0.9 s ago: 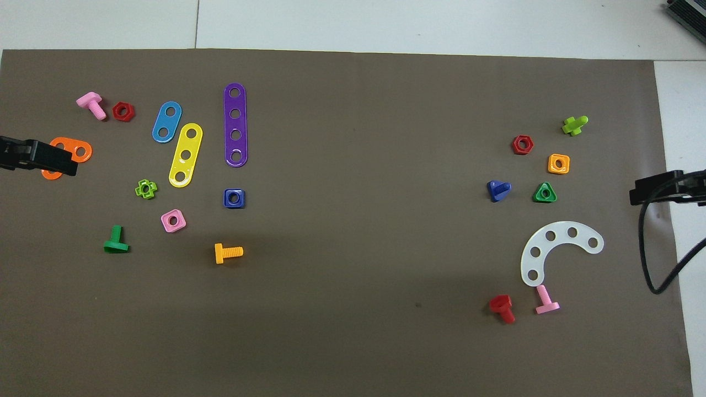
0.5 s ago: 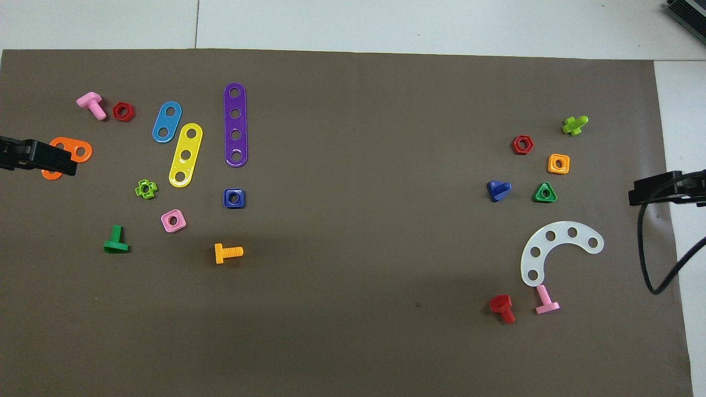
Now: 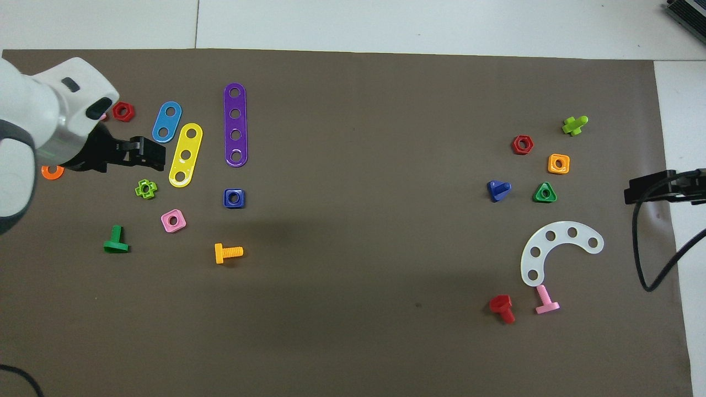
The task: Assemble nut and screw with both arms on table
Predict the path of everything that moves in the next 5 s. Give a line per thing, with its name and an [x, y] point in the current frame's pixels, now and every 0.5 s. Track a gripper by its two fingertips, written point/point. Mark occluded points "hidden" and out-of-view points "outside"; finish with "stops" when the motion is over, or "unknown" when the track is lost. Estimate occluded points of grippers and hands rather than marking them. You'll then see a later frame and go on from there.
blue square nut: [234, 198] [234, 198] [234, 198] [234, 199] [234, 201] [232, 190] [230, 184] [230, 181] [230, 179] [233, 170] [238, 159]
blue triangular-head screw: [499, 191] [499, 191] [499, 191] [498, 190] [497, 189] [496, 188] [493, 172] hidden hidden hidden hidden
robot's left gripper: [161, 163]/[107, 165] [230, 169]/[190, 171] [244, 186]/[213, 188] [244, 194]/[217, 195] [242, 196]/[224, 197] [242, 188]/[223, 189] [239, 179]/[219, 180] [239, 177]/[219, 179] [239, 176]/[220, 178] [241, 166]/[222, 168] [248, 153]/[228, 157]
robot's right gripper: [694, 195]/[631, 195] [581, 170]/[532, 176] [526, 165]/[488, 176] [510, 182]/[489, 190] [510, 187]/[494, 193] [506, 188]/[498, 191] [506, 172]/[498, 175] [422, 169]/[413, 170] [355, 181]/[347, 181] [325, 187]/[317, 187] [332, 189]/[311, 188]

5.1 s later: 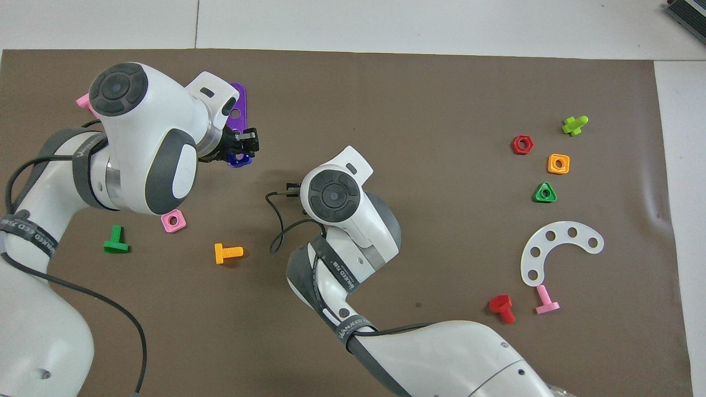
blue square nut: [239, 157] [271, 154] [303, 171] [317, 184] [321, 192] stops
robot's left gripper: [249, 150]/[230, 155] [281, 147]/[261, 153] [318, 166]/[300, 173] [324, 176]/[305, 183] [330, 185]/[311, 191] [327, 185]/[310, 191] [335, 173]/[298, 186] [265, 134]/[224, 149] [150, 150]/[106, 153] [90, 160]/[37, 161] [50, 169]/outside
robot's right gripper: [335, 188]/[308, 188] [392, 163]/[349, 156] [527, 143]/[477, 136] [644, 168]/[589, 159] [693, 210]/[637, 201] outside/[671, 194] outside/[670, 193] outside/[644, 196] outside/[643, 207] outside/[644, 210] outside/[643, 199]

